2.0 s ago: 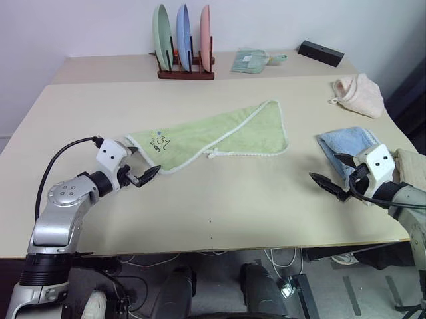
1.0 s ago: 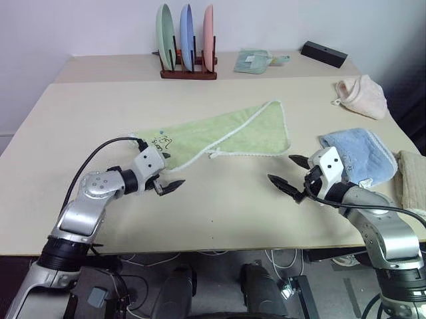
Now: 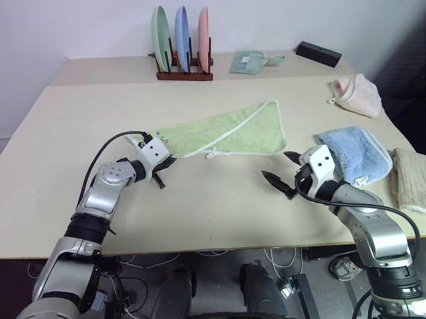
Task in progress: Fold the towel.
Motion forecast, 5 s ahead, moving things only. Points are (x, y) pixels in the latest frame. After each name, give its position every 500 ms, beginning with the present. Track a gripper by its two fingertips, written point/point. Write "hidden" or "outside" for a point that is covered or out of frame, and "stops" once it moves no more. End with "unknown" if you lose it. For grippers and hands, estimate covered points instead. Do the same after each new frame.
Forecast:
green towel with white trim: (216, 136) (209, 139) (204, 143) (199, 144) (202, 133) (200, 69) (205, 135) (205, 164) (203, 161) (200, 158) (199, 157)
left gripper: (174, 157)/(176, 158) (161, 162)/(163, 164) (151, 166)/(153, 167) (147, 171)/(149, 172) (134, 127)/(135, 128) (114, 62)/(115, 64) (126, 147)/(127, 148) (132, 180)/(133, 181) (134, 168)/(136, 169) (136, 156)/(138, 158) (126, 147)/(138, 156)
right gripper: (283, 152)/(262, 171) (277, 137)/(262, 157) (268, 118)/(261, 140) (256, 122)/(256, 126) (276, 93)/(276, 97) (305, 37)/(305, 41) (300, 149)/(300, 152) (295, 174)/(295, 176) (285, 155)/(286, 158) (276, 137)/(276, 139) (283, 124)/(276, 140)

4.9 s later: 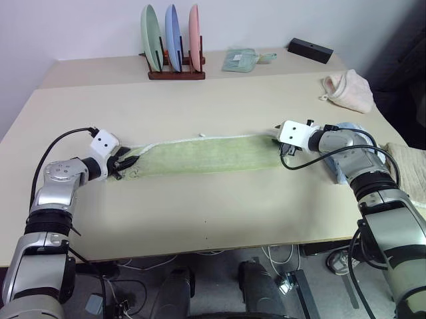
green towel with white trim: (199, 157) (197, 157) (206, 156) (217, 156) (238, 157) (228, 160) stops
left gripper: (130, 148)/(140, 157) (109, 142)/(131, 154) (184, 140)/(200, 163) (201, 152)/(216, 175) (210, 160)/(226, 182) (205, 154)/(222, 173) (200, 155)/(218, 173) (192, 158)/(211, 175) (183, 162)/(204, 177) (179, 173)/(188, 176) (173, 166)/(177, 167)
right gripper: (275, 127)/(272, 140) (315, 114)/(296, 141) (288, 167)/(267, 167) (300, 160)/(290, 162) (324, 151)/(322, 154) (256, 155)/(254, 158) (249, 163)/(238, 174) (256, 157)/(246, 165) (263, 150)/(255, 156) (259, 131)/(241, 152) (252, 129)/(232, 155)

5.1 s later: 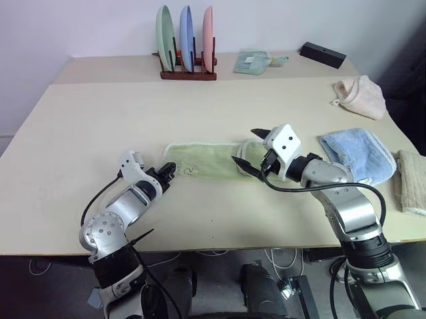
green towel with white trim: (227, 159) (201, 153) (207, 155) (208, 157) (207, 156) (207, 157) (207, 158) (207, 158) (214, 159) (138, 123) (93, 135)
left gripper: (172, 163)/(175, 165) (138, 138)/(140, 140) (198, 158)/(200, 159) (224, 168)/(226, 169) (201, 146)/(212, 158) (187, 144)/(189, 145) (181, 150)/(186, 151) (176, 157)/(182, 157) (202, 162)/(204, 163) (126, 128)/(129, 128) (93, 138)/(95, 138)
right gripper: (250, 130)/(231, 156) (244, 143)/(228, 171) (244, 144)/(228, 171) (249, 148)/(232, 174) (243, 145)/(236, 158) (223, 140)/(221, 148) (230, 145)/(222, 165) (236, 150)/(224, 181) (235, 155)/(223, 187) stops

